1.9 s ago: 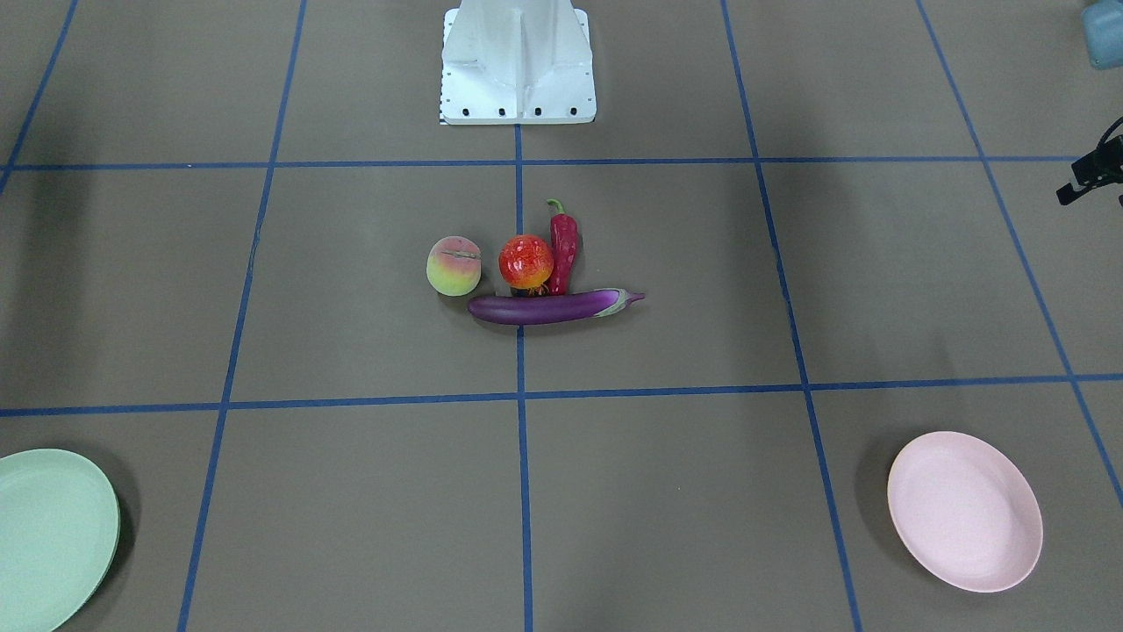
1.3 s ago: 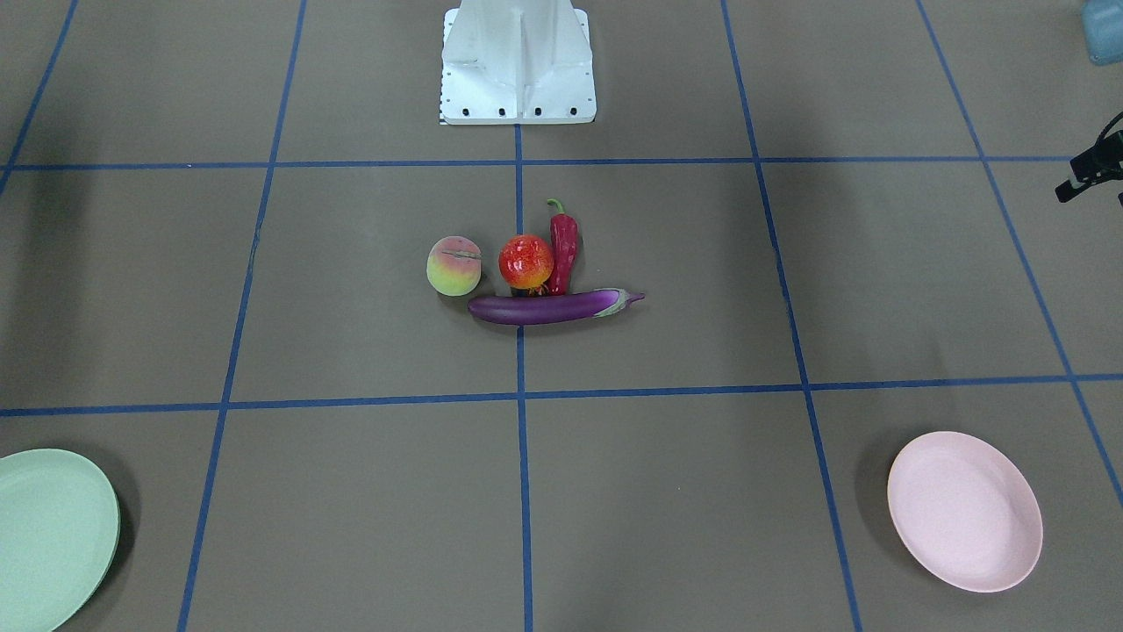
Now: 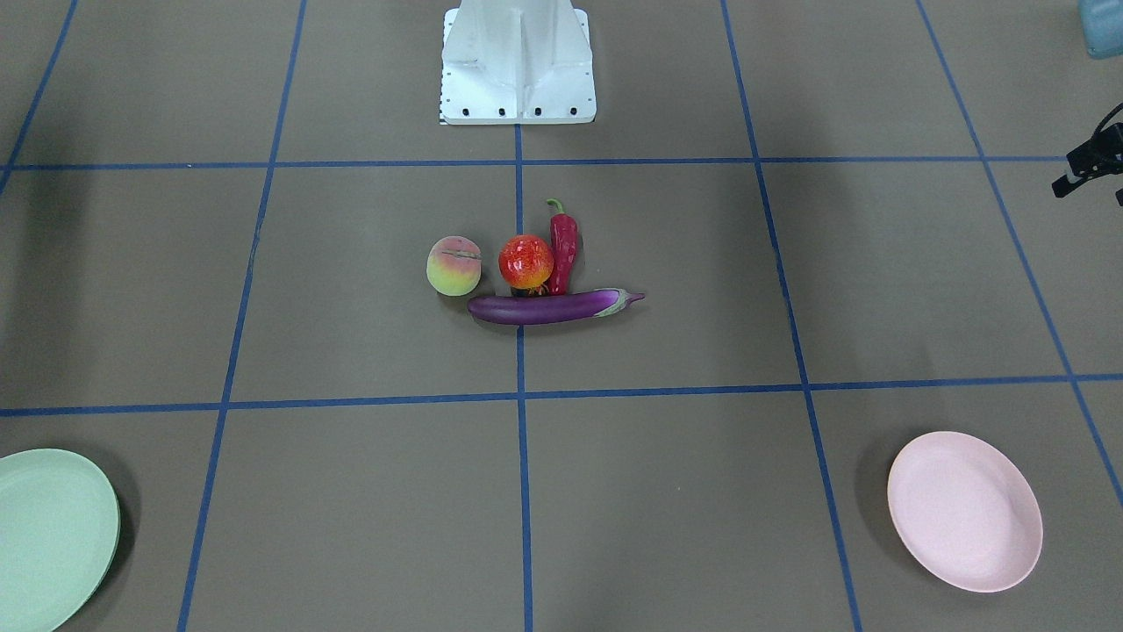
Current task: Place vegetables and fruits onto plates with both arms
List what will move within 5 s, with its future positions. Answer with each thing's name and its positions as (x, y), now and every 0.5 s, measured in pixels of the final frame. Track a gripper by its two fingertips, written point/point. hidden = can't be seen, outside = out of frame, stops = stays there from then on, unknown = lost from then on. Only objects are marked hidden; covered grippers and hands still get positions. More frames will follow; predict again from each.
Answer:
robot's left gripper: (1115, 203)/(1056, 194) (1111, 204)/(1051, 194) (1046, 223)/(989, 216) (875, 230)/(823, 240) (735, 256)/(689, 287) (646, 275)/(616, 325) (613, 278)/(594, 331) (599, 282)/(584, 336) (594, 277)/(580, 330) stops
robot's right gripper: outside outside (24, 254)/outside (43, 256)/outside (54, 258)/outside (61, 261)/outside stops

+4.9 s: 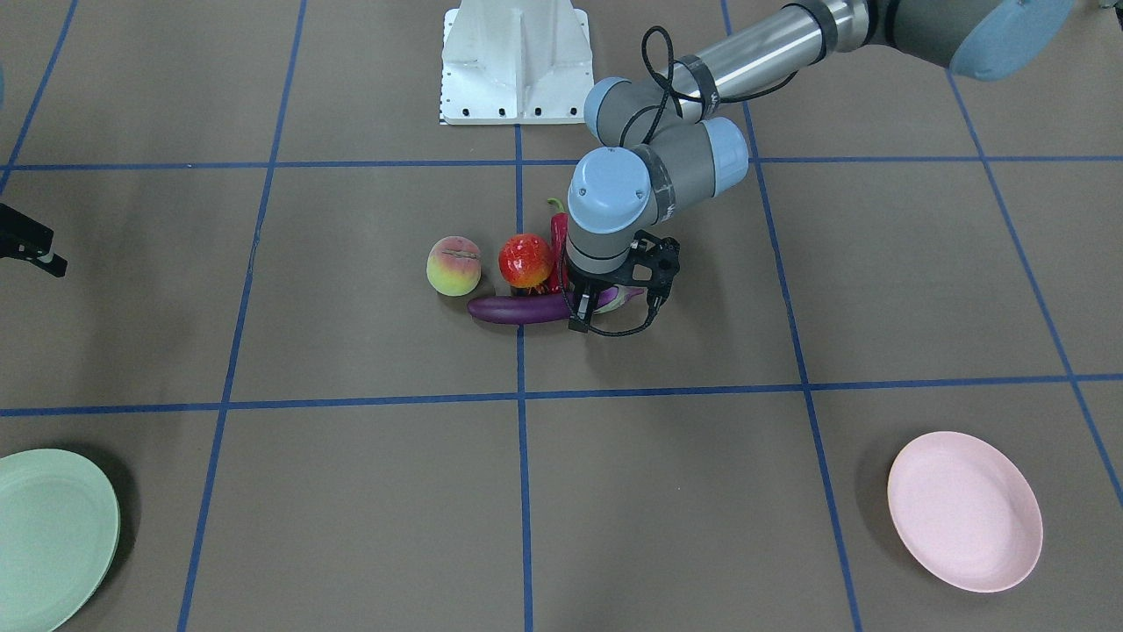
purple eggplant: (551, 307) (617, 336) (683, 364) (768, 397) (892, 441) (1006, 482) (982, 498) (958, 514) (958, 516) (964, 514) (969, 512)
red pomegranate: (526, 262) (531, 242) (536, 222) (539, 209) stops
robot's left gripper: (591, 280)/(579, 323) (593, 301)/(587, 323) (657, 351)/(647, 375) (800, 417)/(781, 437) (962, 483)/(939, 495) (1033, 507)/(1011, 518) (1042, 518)/(1020, 529) (1048, 524)/(1001, 549) (1040, 525)/(980, 559) (1031, 525)/(972, 559) (1030, 524)/(971, 559)
robot's right gripper: (62, 271)/outside (65, 270)/outside (121, 280)/(53, 292) (253, 285)/(186, 290) (358, 275)/(295, 274) (403, 262)/(342, 258) (433, 248)/(375, 242) (457, 235)/(400, 229) (468, 225)/(412, 219) (486, 233)/(429, 226) (487, 242)/(431, 233)

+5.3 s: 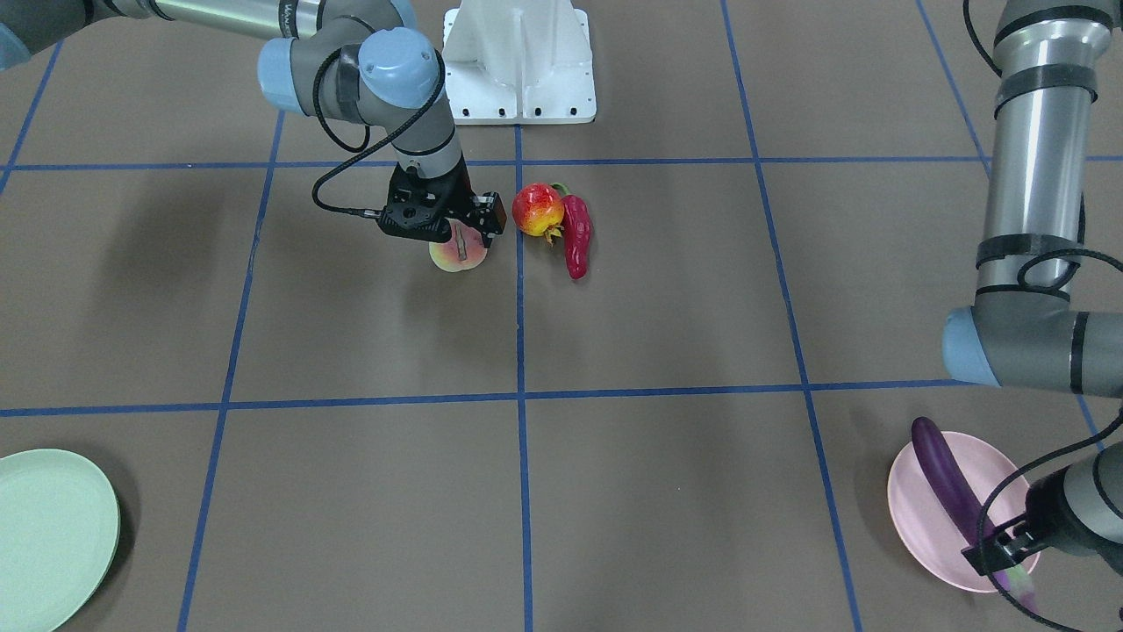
pink and yellow peach: (458, 244) (426, 259) (393, 275) (289, 346) (156, 440) (71, 502) (45, 526) (19, 549) (22, 557) (68, 541) (67, 534)
red pomegranate: (539, 209) (539, 209) (539, 209) (539, 209) (539, 209) (539, 209) (539, 209) (539, 209) (530, 212) (508, 220) (507, 224)
robot's left gripper: (1030, 523)/(971, 558) (1027, 523)/(969, 558) (979, 502)/(925, 539) (825, 410)/(769, 440) (667, 283)/(613, 305) (628, 239)/(575, 258) (612, 223)/(559, 240) (602, 225)/(551, 242) (596, 233)/(549, 250) (581, 241)/(564, 247) (577, 239)/(562, 244)
robot's right gripper: (487, 244)/(432, 236) (484, 250)/(432, 241) (444, 267)/(390, 258) (319, 337)/(256, 330) (181, 441)/(110, 433) (94, 514)/(21, 503) (45, 544)/outside (31, 551)/outside (10, 557)/outside outside (56, 448)/outside

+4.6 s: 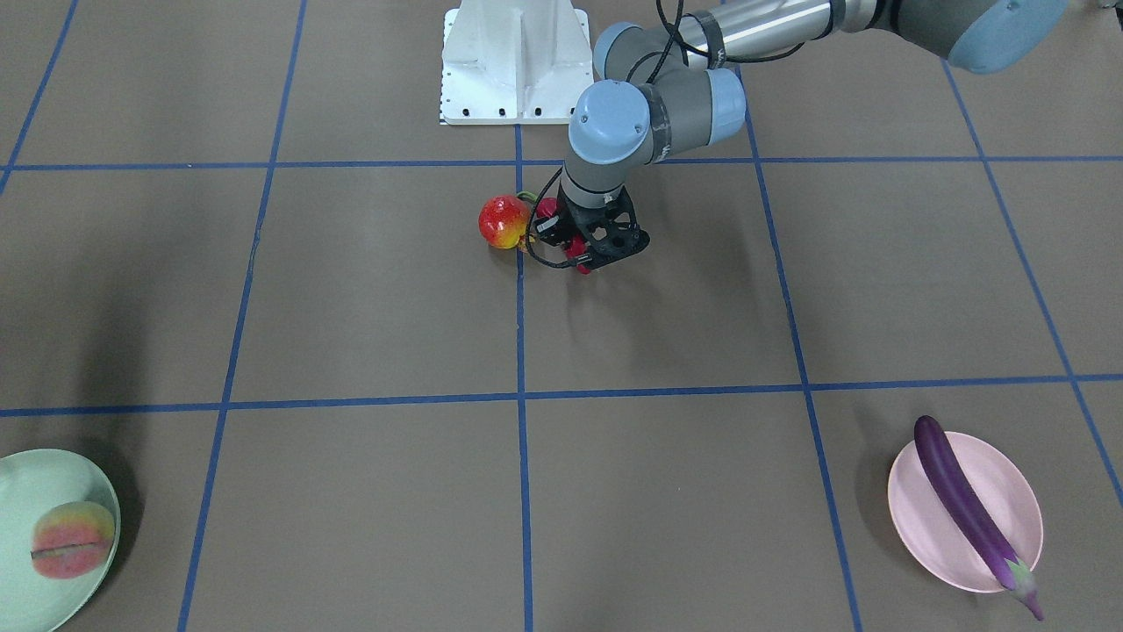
pink and yellow peach: (74, 539) (66, 534) (58, 528) (60, 524) stops
red pomegranate: (505, 221) (507, 224) (508, 227) (510, 225) (513, 222) (513, 225) (513, 227) (508, 228) (493, 233) (461, 246) (372, 290)
red chili pepper: (563, 232) (567, 236) (571, 239) (629, 275) (720, 328) (860, 404) (962, 462) (975, 481) (977, 505) (962, 540) (955, 557)
robot's left gripper: (580, 240)/(564, 246) (577, 239)/(562, 244) (581, 242)/(565, 247) (623, 273)/(607, 279) (751, 341)/(734, 348) (933, 433)/(916, 441) (990, 472)/(973, 482) (994, 479)/(977, 489) (1023, 524)/(1007, 534) (1044, 539)/(1012, 558) (1060, 538)/(999, 574)
robot's right gripper: outside (78, 435)/(9, 425) (298, 327)/(241, 314) (438, 258)/(386, 246) (495, 223)/(445, 213) (532, 216)/(482, 203) (541, 232)/(492, 215) (533, 235)/(489, 218) (526, 238)/(483, 220) (498, 247)/(454, 226) (421, 288)/(374, 264)

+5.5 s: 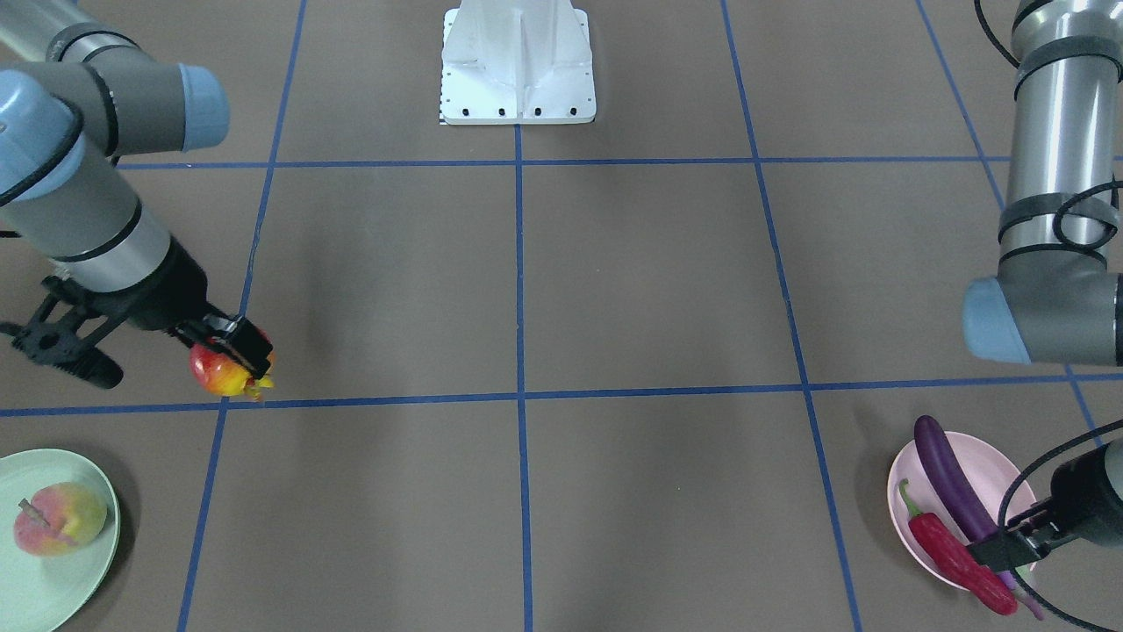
red pomegranate: (225, 365) (77, 465) (0, 516) hidden hidden (0, 602) stops
robot's left gripper: (1038, 518)/(977, 555) (1015, 478)/(955, 515) (978, 423)/(918, 454) (962, 411)/(901, 440) (961, 410)/(899, 438) (963, 395)/(901, 420) (984, 323)/(920, 334) (1016, 257)/(949, 255) (1032, 229)/(964, 224) (1056, 222)/(985, 214) (1075, 211)/(1003, 203)
robot's right gripper: (259, 372)/(204, 350) (90, 487)/(21, 469) outside outside outside outside outside outside outside outside outside

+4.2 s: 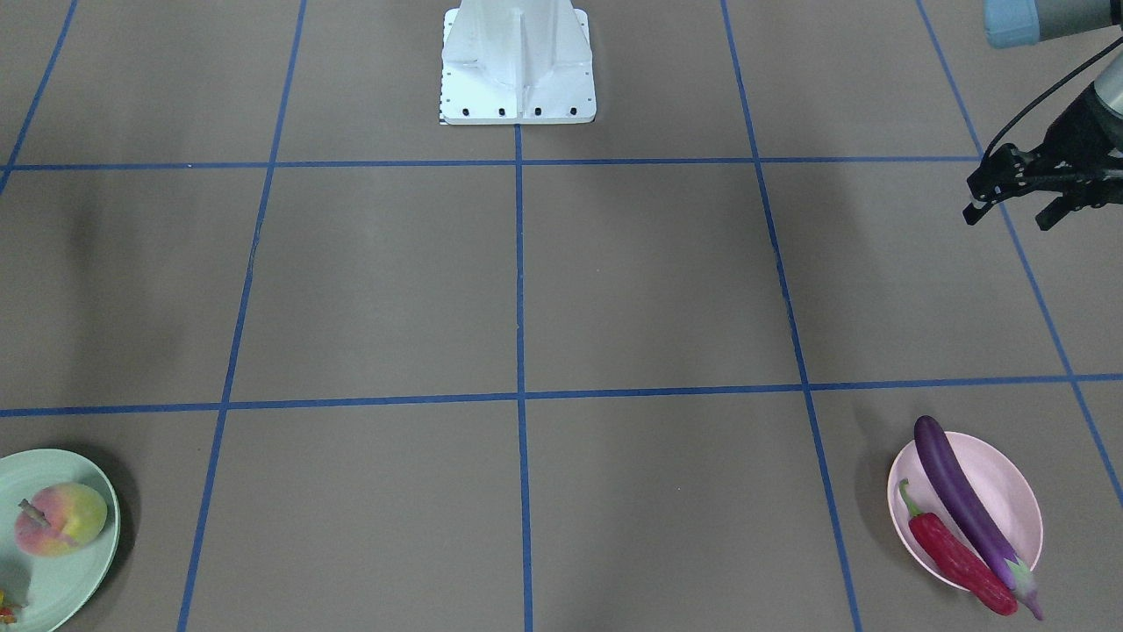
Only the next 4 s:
robot's left gripper: (1038, 227)/(970, 221) (1063, 219)/(991, 211) (1085, 203)/(1015, 194) outside/(1069, 186) outside/(1098, 187) outside/(1103, 189) stops

